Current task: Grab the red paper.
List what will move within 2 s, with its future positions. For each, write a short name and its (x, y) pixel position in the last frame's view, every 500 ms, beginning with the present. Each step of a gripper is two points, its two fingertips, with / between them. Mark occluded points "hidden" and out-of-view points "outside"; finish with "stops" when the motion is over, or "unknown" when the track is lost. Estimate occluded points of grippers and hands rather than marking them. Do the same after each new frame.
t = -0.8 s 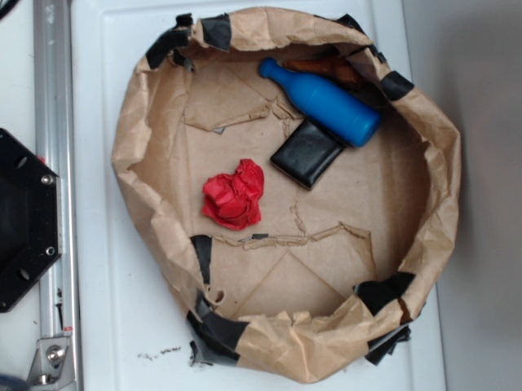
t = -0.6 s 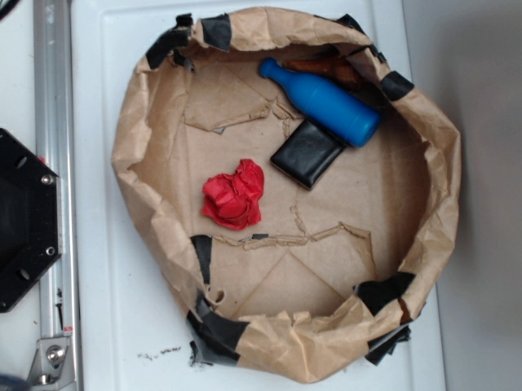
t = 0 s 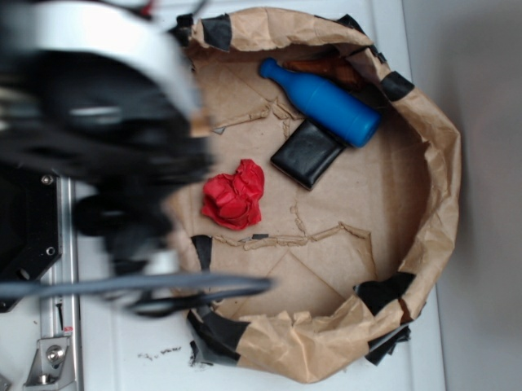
crumpled red paper: (234, 195) (231, 198) (218, 210) (226, 205) (250, 187)
robot's right gripper: (152, 126)/(161, 228) (264, 120)/(283, 202) (239, 143)/(248, 214) (228, 160)/(234, 209) (264, 134)/(271, 180)

